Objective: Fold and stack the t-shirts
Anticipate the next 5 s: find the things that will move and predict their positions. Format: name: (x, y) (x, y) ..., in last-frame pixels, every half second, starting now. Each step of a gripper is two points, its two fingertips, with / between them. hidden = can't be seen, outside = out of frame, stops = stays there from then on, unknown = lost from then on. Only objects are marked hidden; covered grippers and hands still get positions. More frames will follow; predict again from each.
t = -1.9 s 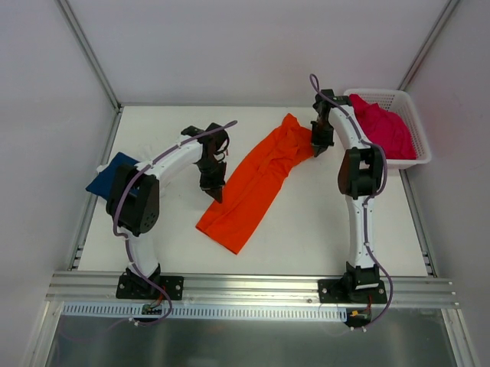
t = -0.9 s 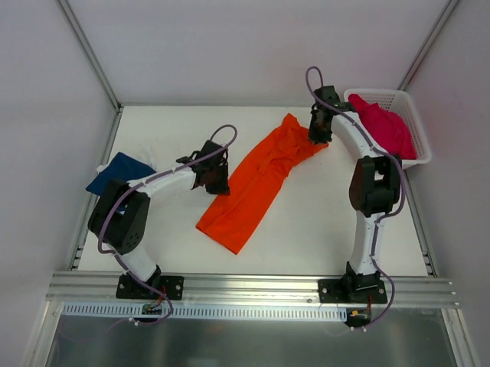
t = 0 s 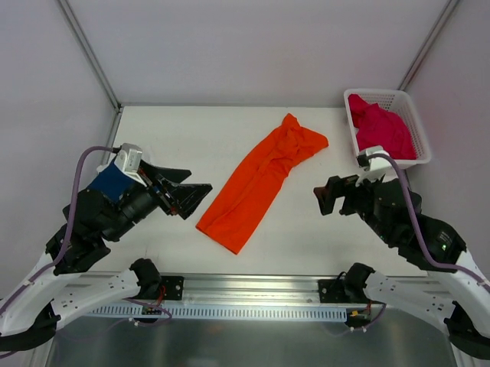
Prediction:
orange t-shirt: (259, 180) (259, 180) (259, 180) (260, 183) (262, 190) (264, 194) (265, 192) stops
robot's left gripper: (190, 170)/(211, 183) (206, 204)/(222, 204) (212, 212)/(213, 212) (218, 220)/(219, 220) (226, 236)/(227, 236) (243, 253)/(244, 253) (242, 249)/(243, 249) (234, 236)/(235, 236) (245, 236)/(246, 236) (256, 228)/(256, 228) (259, 230)/(260, 231)
robot's right gripper: (316, 187)/(347, 179) (308, 164)/(309, 164) (301, 134)/(301, 134) (299, 136)/(299, 136) (288, 135)/(288, 135) (278, 133)/(278, 133) (269, 120)/(285, 124) (278, 97)/(289, 97) (279, 198)/(279, 198) (282, 214)/(282, 214) (275, 220)/(275, 220)

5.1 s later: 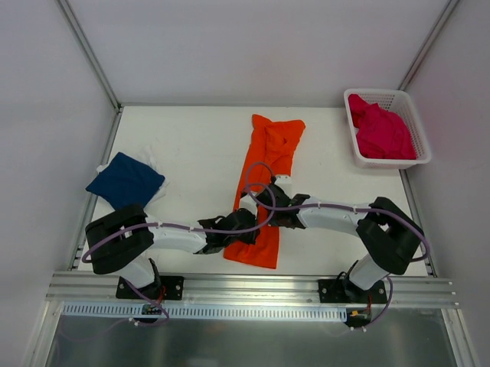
orange t-shirt: (265, 190) (264, 191) (265, 196) stops
robot's left gripper: (259, 230)/(260, 230) (247, 230)/(248, 231) (244, 230)/(244, 231) (241, 230)/(242, 230) (254, 210)/(254, 211) (270, 208)/(271, 208) (272, 200)/(272, 200) (257, 197)/(258, 197) (245, 190)/(246, 191) (264, 171)/(264, 172) (274, 176)/(274, 176)
robot's right gripper: (274, 219)/(274, 219) (268, 219)/(268, 219) (278, 231)/(278, 231) (279, 217)/(279, 217) (278, 200)/(278, 200) (280, 202)/(280, 202) (283, 207)/(283, 207) (284, 209)/(284, 209) (284, 210)/(284, 210) (286, 207)/(286, 207) (288, 207)/(288, 207)

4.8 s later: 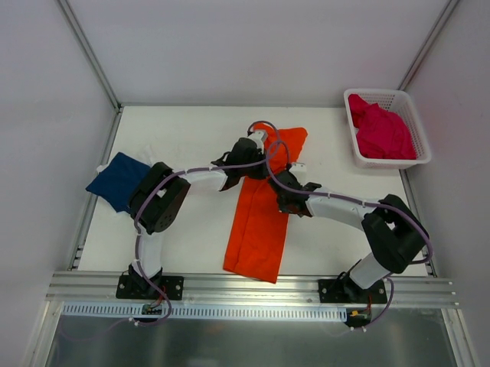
orange t-shirt: (266, 200) (266, 200) (266, 200) (260, 196) (259, 196) stops
robot's left gripper: (272, 172)/(272, 172) (276, 176)/(276, 176) (263, 172)/(264, 172) (246, 168)/(246, 168) (248, 158)/(249, 158) (257, 164)/(258, 164) (253, 177)/(253, 177) (248, 178)/(249, 178) (247, 180)/(248, 180) (247, 159)/(248, 159) (245, 166)/(245, 166)
robot's right gripper: (287, 206)/(287, 206) (288, 208)/(288, 208) (289, 208)/(289, 208) (289, 209)/(289, 209) (288, 205)/(288, 205) (286, 157)/(286, 157) (276, 144)/(276, 144) (283, 141)/(283, 141) (272, 132)/(272, 132) (265, 130)/(269, 131) (263, 136)/(268, 137)

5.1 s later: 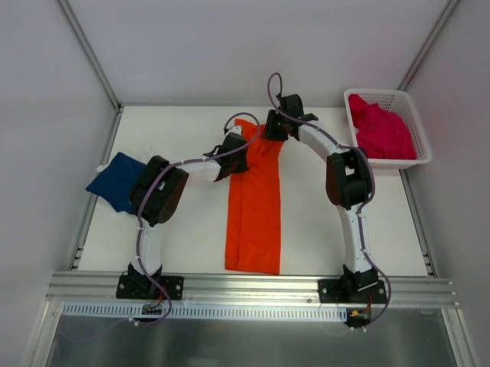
robot's right gripper: (263, 138)/(268, 139) (264, 144)/(264, 144) (262, 129)/(262, 129) (264, 123)/(264, 123) (254, 135)/(270, 138) (253, 136)/(264, 138) (257, 134)/(258, 134) (259, 136)/(259, 136) (259, 125)/(259, 125) (263, 131)/(263, 131) (262, 127)/(277, 128)

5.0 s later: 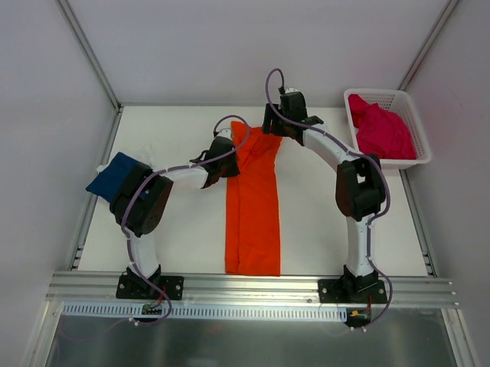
robot's left gripper: (237, 168)/(238, 168) (227, 153)/(228, 153) (219, 182)/(220, 182) (215, 194)/(216, 193) (215, 195)/(215, 195) (213, 197)/(214, 197) (212, 196)/(212, 196) (212, 196)/(212, 196) (212, 199)/(213, 199) (214, 199)/(215, 199) (214, 208)/(215, 208)
robot's right gripper: (263, 129)/(278, 131) (250, 140)/(264, 140) (254, 159)/(270, 159) (233, 141)/(249, 142) (225, 155)/(241, 154) (226, 142)/(243, 138) (234, 157)/(249, 152) (245, 158)/(245, 158) (258, 162)/(259, 162) (256, 173)/(274, 167) (266, 180)/(288, 175)

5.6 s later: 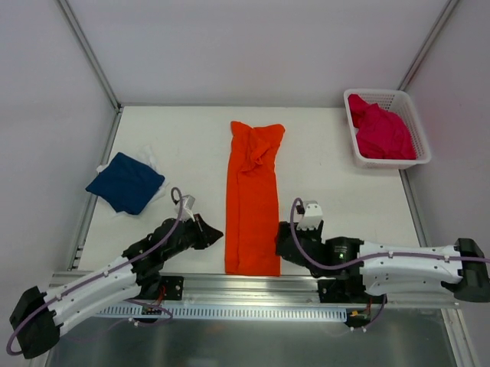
robot's left gripper: (221, 232)/(222, 232) (225, 248)/(226, 247) (229, 271)/(230, 270) (260, 233)/(268, 236) (220, 162)/(250, 177) (249, 159)/(260, 160) (238, 205)/(244, 194) (220, 241)/(240, 240) (223, 259)/(245, 258) (227, 273)/(250, 272) (223, 272)/(248, 271)
robot's right gripper: (277, 237)/(299, 236) (274, 270)/(296, 268) (280, 276)/(304, 270) (268, 239)/(295, 238) (312, 160)/(347, 169) (322, 153)/(357, 155) (295, 203)/(316, 208) (293, 233)/(312, 240) (283, 240)/(303, 246) (276, 245)/(298, 251) (274, 256)/(298, 260)

